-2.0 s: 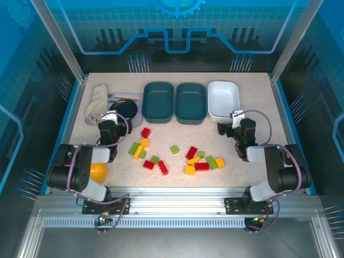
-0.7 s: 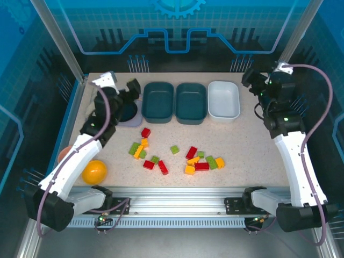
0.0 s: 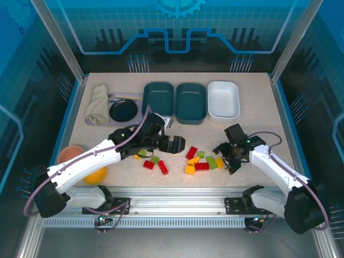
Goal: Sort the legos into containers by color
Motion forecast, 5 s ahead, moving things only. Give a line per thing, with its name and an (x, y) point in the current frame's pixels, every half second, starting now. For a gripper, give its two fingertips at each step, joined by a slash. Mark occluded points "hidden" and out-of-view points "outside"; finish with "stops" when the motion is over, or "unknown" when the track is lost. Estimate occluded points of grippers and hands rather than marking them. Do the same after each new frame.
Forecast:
yellow square brick: (220, 162) (220, 162) (221, 157) (224, 115) (222, 105) (220, 106) hidden (220, 106) (220, 106) (220, 106) hidden
red square brick: hidden (146, 133) (146, 133) (146, 133) (146, 133) (146, 133) (146, 133) (146, 133) (146, 134) (148, 123) (154, 109)
robot's left gripper: (165, 140)/(183, 143) (171, 148)/(189, 153) (174, 147)/(191, 152) (181, 116)/(198, 114) (183, 104)/(200, 99) (172, 110)/(189, 104) (138, 131)/(155, 130) (138, 132)/(151, 133) (142, 132)/(151, 132) (144, 130)/(150, 131) (154, 96)/(159, 96)
robot's right gripper: (216, 155)/(226, 168) (215, 156)/(222, 168) (217, 159)/(222, 166) (221, 109)/(226, 114) (218, 102)/(224, 107) (216, 95)/(226, 101) (175, 138)/(187, 134) (174, 149)/(186, 143) (175, 148)/(187, 143) (176, 144)/(189, 140) (180, 110)/(194, 110)

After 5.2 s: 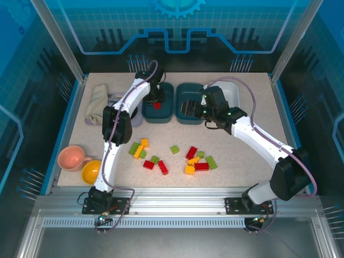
long green brick: (211, 162) (211, 162) (211, 162) (211, 162) (214, 163) (220, 164) (221, 164) (207, 138) (190, 111) stops
robot's left gripper: (154, 103)/(160, 102) (152, 107)/(164, 105) (158, 109)/(174, 104) (155, 136)/(171, 130) (158, 137)/(173, 131) (166, 146)/(181, 142) (168, 148)/(182, 144) (164, 131)/(178, 124) (154, 107)/(168, 99) (151, 110)/(165, 101) (138, 132)/(152, 123)
robot's right gripper: (185, 107)/(199, 110) (198, 127)/(212, 130) (210, 161)/(223, 161) (206, 162)/(219, 161) (209, 160)/(218, 160) (214, 162)/(225, 164) (217, 165)/(224, 167) (204, 137)/(209, 138) (188, 109)/(193, 110) (184, 109)/(193, 110) (180, 95)/(190, 94)

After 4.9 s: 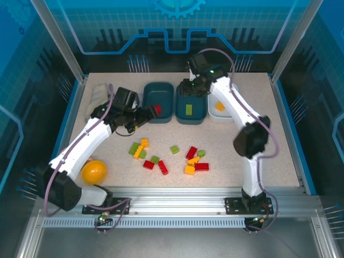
long red brick: (163, 168) (163, 168) (163, 168) (164, 166) (163, 143) (161, 108) (165, 100) (167, 103) hidden hidden (168, 104)
robot's left gripper: (140, 125)/(155, 116) (145, 163)/(159, 155) (157, 173)/(169, 166) (162, 171)/(168, 168) (166, 149)/(171, 147) (156, 108)/(160, 106) (165, 100)/(168, 99) (163, 106)/(169, 104) (162, 100)/(171, 96) (163, 137)/(174, 133) (161, 143)/(173, 138)
robot's right gripper: (182, 93)/(192, 93) (179, 154)/(188, 147) (182, 168)/(192, 159) (187, 166)/(196, 158) (195, 144)/(208, 140) (188, 116)/(200, 116) (184, 108)/(195, 112) (189, 116)/(201, 119) (198, 134)/(211, 136) (197, 152)/(208, 151) (199, 154)/(208, 153)

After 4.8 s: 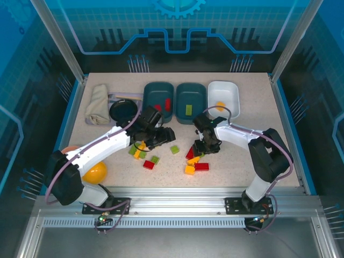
small green brick: (201, 153) (206, 152) hidden (186, 112) (183, 114) stops
long red brick: (191, 153) (191, 153) (191, 153) (191, 153) (191, 153) (191, 153) (191, 153) (191, 153) hidden hidden (183, 150)
robot's left gripper: (161, 144)/(173, 140) (162, 143)/(173, 139) (159, 131)/(172, 125) (149, 120)/(163, 112) (147, 124)/(162, 115) (144, 127)/(159, 118) (141, 147)/(157, 141) (145, 153)/(161, 149) stops
robot's right gripper: (198, 155)/(208, 153) (202, 154)/(210, 153) (198, 130)/(203, 129) (183, 113)/(188, 114) (180, 114)/(185, 115) (181, 108)/(189, 110) (187, 150)/(199, 147) (192, 159)/(202, 161) (190, 158)/(200, 161) (187, 155)/(194, 158) (184, 155)/(192, 157)

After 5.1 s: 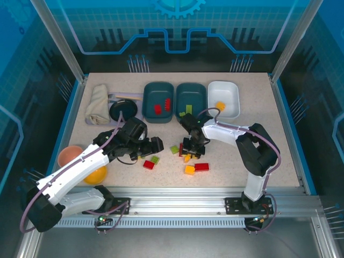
long yellow brick: (188, 156) (193, 153) (198, 150) (210, 134) (221, 111) (217, 109) (216, 110) hidden hidden (215, 110) (215, 110)
red rectangular brick: (149, 165) (149, 165) (149, 165) (149, 165) (149, 165) (149, 165) (149, 165) (149, 165) (149, 165) (149, 165) (150, 156)
robot's left gripper: (145, 153)/(161, 148) (145, 153)/(161, 148) (146, 153)/(161, 148) (150, 147)/(166, 141) (173, 117)/(188, 111) (173, 117)/(188, 111) (168, 122)/(184, 117) (142, 154)/(159, 150) (141, 164)/(159, 165) (141, 167)/(156, 169) (144, 166)/(153, 168)
robot's right gripper: (185, 156)/(192, 158) (188, 155)/(192, 156) (193, 151)/(197, 151) (206, 139)/(210, 139) (222, 107)/(226, 109) (214, 109)/(218, 110) (212, 107)/(220, 108) (183, 127)/(195, 123) (176, 160)/(188, 155) stops

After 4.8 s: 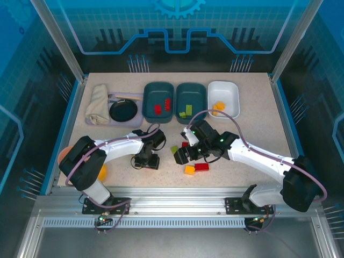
red rectangular brick: (149, 166) (151, 142) (153, 119) (154, 113) (155, 115) (156, 116) (156, 116) hidden hidden (156, 116) (156, 116)
small green brick: (175, 149) (175, 149) (175, 149) (175, 149) (175, 149) (175, 149) (175, 149) (176, 146) (185, 128) (193, 110) (196, 112)
robot's left gripper: (143, 167)/(153, 168) (141, 159)/(151, 159) (148, 116)/(156, 114) (151, 116)/(160, 114) (151, 119)/(160, 117) (150, 111)/(162, 109) (129, 130)/(144, 121) (123, 151)/(136, 140) (128, 150)/(140, 139) (144, 126)/(157, 116) (150, 121)/(162, 112)
robot's right gripper: (176, 159)/(188, 154) (181, 146)/(193, 143) (182, 109)/(194, 112) (182, 108)/(194, 111) (182, 111)/(193, 114) (180, 119)/(192, 121) (167, 151)/(177, 145) (170, 152)/(178, 147) (173, 147)/(178, 145) (193, 106)/(198, 105) (195, 113)/(200, 113)

